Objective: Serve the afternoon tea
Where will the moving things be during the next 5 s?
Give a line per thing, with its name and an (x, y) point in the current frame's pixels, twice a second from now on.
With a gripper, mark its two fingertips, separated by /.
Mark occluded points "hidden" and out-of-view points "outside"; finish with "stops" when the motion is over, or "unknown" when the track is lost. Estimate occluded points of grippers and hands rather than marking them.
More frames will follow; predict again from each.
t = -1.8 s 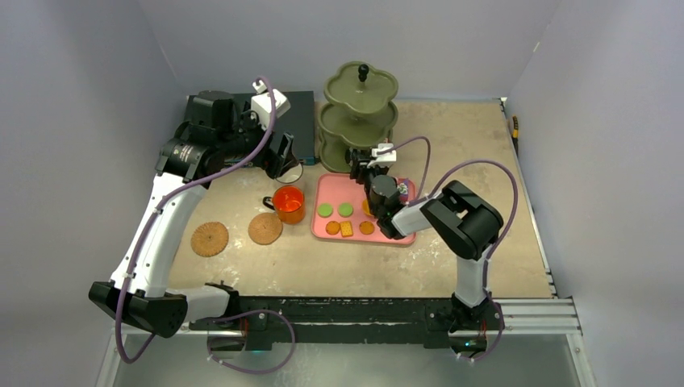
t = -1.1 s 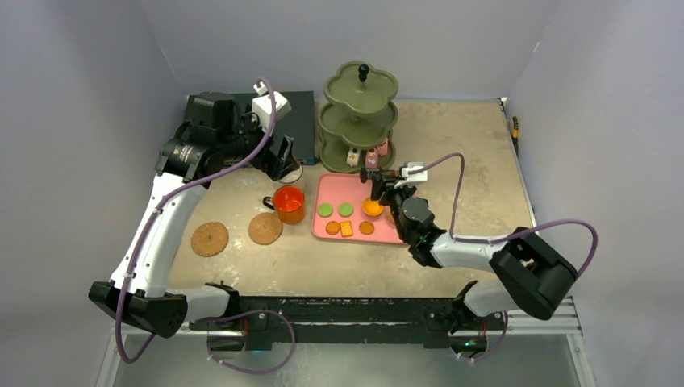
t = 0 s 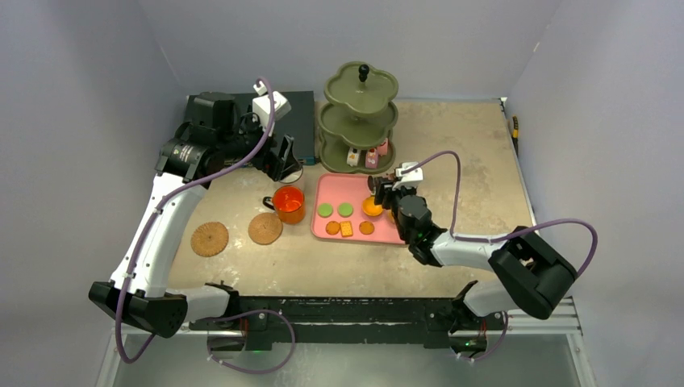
green cake piece: hidden (376, 187) (373, 179) (376, 166) (381, 151) (384, 136) (385, 122) (382, 119) stops
robot's right gripper: (377, 179)/(395, 177) (377, 182)/(392, 180) (379, 172)/(387, 171) (387, 151)/(396, 151) (395, 137)/(403, 137) (407, 121)/(415, 122) (399, 107)/(407, 108) (393, 102)/(401, 103) (391, 102)/(408, 104) (411, 134)/(428, 136) (413, 170)/(429, 172)

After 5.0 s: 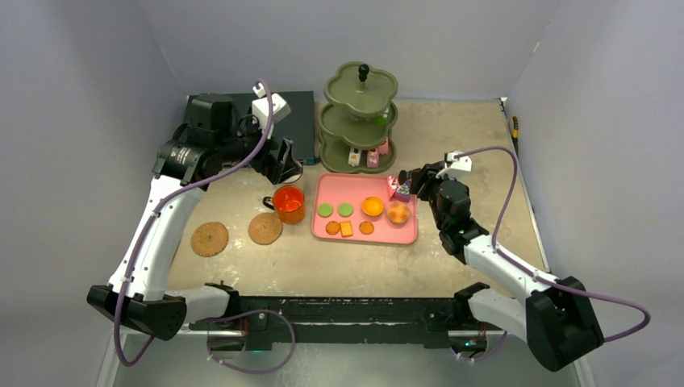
purple cake piece: (403, 191) (403, 192) (403, 192) (403, 161) (384, 140) (370, 129) stops
robot's left gripper: (282, 148)/(302, 169) (282, 148)/(302, 169) (282, 148)/(302, 169) (282, 148)/(302, 169) (282, 148)/(302, 169) (282, 148)/(302, 169) (282, 149)/(302, 170) (300, 120)/(318, 140) (332, 78)/(346, 97) (359, 74)/(369, 92) (368, 76)/(375, 89)
robot's right gripper: (413, 171)/(429, 174) (408, 181)/(423, 183) (411, 184)/(418, 185) (415, 157)/(422, 158) (393, 133)/(400, 133) (379, 124)/(386, 123) (375, 121)/(382, 120) (375, 121)/(393, 118) (395, 145)/(412, 143) (400, 175)/(417, 174) (396, 181)/(413, 181)

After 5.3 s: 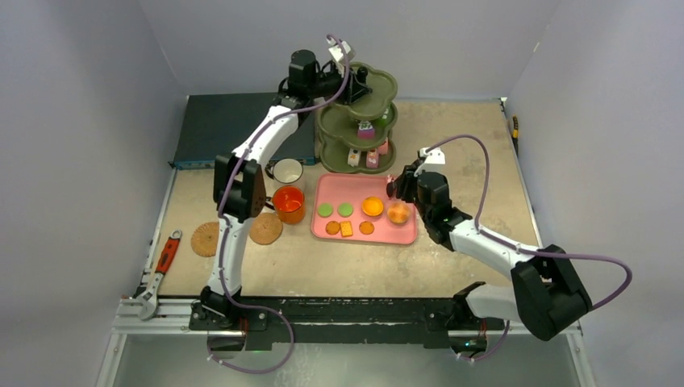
purple cake piece: (366, 129) (371, 129) (376, 128) (376, 127) (376, 127) hidden hidden hidden hidden (380, 122) (381, 122)
pink triangular cake slice: (393, 187) (390, 174) (387, 161) (363, 138) (356, 128) (355, 126) (354, 128) (355, 128) (357, 128) (359, 128) (363, 129)
small cream cake: (354, 157) (359, 158) (364, 159) (364, 159) (364, 159) (364, 159) (364, 159) (367, 157) (369, 156) stops
small pink cake: (373, 158) (377, 158) (381, 157) hidden (382, 157) (382, 157) (382, 157) (384, 154) (386, 150) (388, 147) (389, 146)
robot's left gripper: (369, 84)/(373, 89) (368, 81)/(371, 84) (367, 82)/(376, 86) (343, 63)/(371, 77) (331, 75)/(356, 89) (326, 72)/(351, 88) (352, 72)/(368, 92) (365, 78)/(373, 95) (372, 80)/(373, 83) (365, 76)/(369, 79) (353, 71)/(377, 83)
robot's right gripper: (398, 178)/(409, 179) (403, 173)/(413, 173) (399, 164)/(409, 164) (377, 138)/(387, 136) (368, 128)/(377, 126) (363, 127)/(373, 125) (363, 124)/(379, 121) (383, 145)/(397, 143) (386, 164)/(400, 162) (388, 165)/(402, 163) (392, 176)/(407, 175)

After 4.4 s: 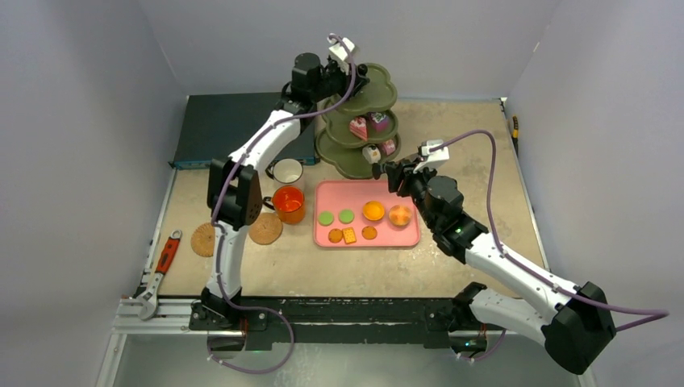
orange egg tart: (373, 211) (373, 211) (374, 211) (368, 198) (351, 166) (344, 151) (342, 138) (346, 130) stops
robot's left gripper: (366, 75)/(369, 78) (357, 73)/(376, 83) (327, 67)/(356, 87) (313, 78)/(340, 99) (317, 80)/(343, 102) (317, 81)/(344, 102) (318, 82)/(344, 104) (318, 84)/(343, 106) (324, 82)/(348, 104) (347, 77)/(363, 95) (360, 72)/(374, 89)
robot's right gripper: (387, 165)/(402, 163) (392, 173)/(407, 172) (389, 191)/(403, 190) (385, 195)/(394, 194) (374, 153)/(382, 153) (364, 135)/(372, 135) (368, 128)/(375, 129) (371, 126)/(378, 128) (368, 123)/(381, 126) (395, 150)/(409, 154) (410, 192)/(425, 196)

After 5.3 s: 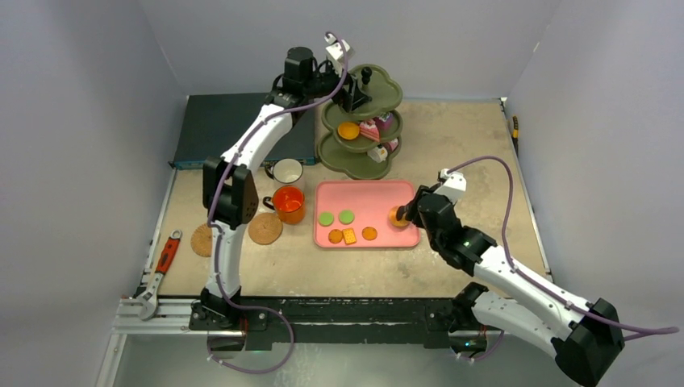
golden round bun: (400, 216) (398, 217) (389, 210) (394, 208) (397, 208) (397, 208) (397, 208) (397, 209) (388, 197) (373, 175) (365, 164)
robot's left gripper: (358, 81)/(372, 98) (350, 76)/(366, 93) (336, 73)/(355, 90) stops
robot's right gripper: (411, 202)/(426, 206) (405, 201)/(422, 205) (403, 195)/(416, 197) (384, 166)/(394, 167) (402, 175)/(413, 177) (403, 189)/(420, 191) (400, 194)/(418, 195) (397, 197)/(414, 198) (396, 185)/(408, 186) (371, 158)/(383, 158) (365, 158)/(380, 159)

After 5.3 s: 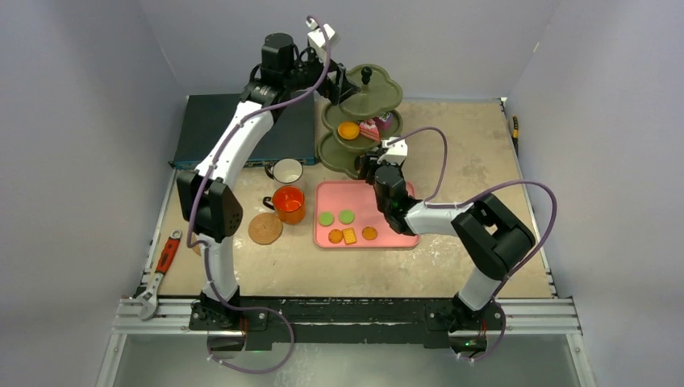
pink triangular cake slice: (369, 130) (369, 130) (369, 130) (374, 130) (383, 132) stops
orange egg tart: (348, 130) (348, 130) (348, 130) (352, 132) (363, 137) (361, 141) stops
green macaron: (346, 216) (346, 216) (346, 216) (346, 216) (346, 216) (347, 222) (347, 223) (349, 214) (353, 197) (355, 183) (356, 170)
robot's left gripper: (342, 68)/(360, 88) (363, 76)/(372, 93) (371, 79)/(374, 92) (371, 85)/(373, 87) (378, 85)/(381, 87) (356, 79)/(379, 89) (336, 72)/(366, 88) (302, 78)/(332, 95) (294, 83)/(324, 100) stops
robot's right gripper: (364, 157)/(382, 158) (374, 149)/(392, 152) (388, 167)/(406, 170) (392, 177)/(410, 180) (392, 183)/(409, 184) (368, 195)/(385, 190) (353, 213)/(369, 205) (346, 218)/(361, 209) (354, 199)/(364, 195) (359, 168)/(369, 166) (359, 164)/(369, 164)

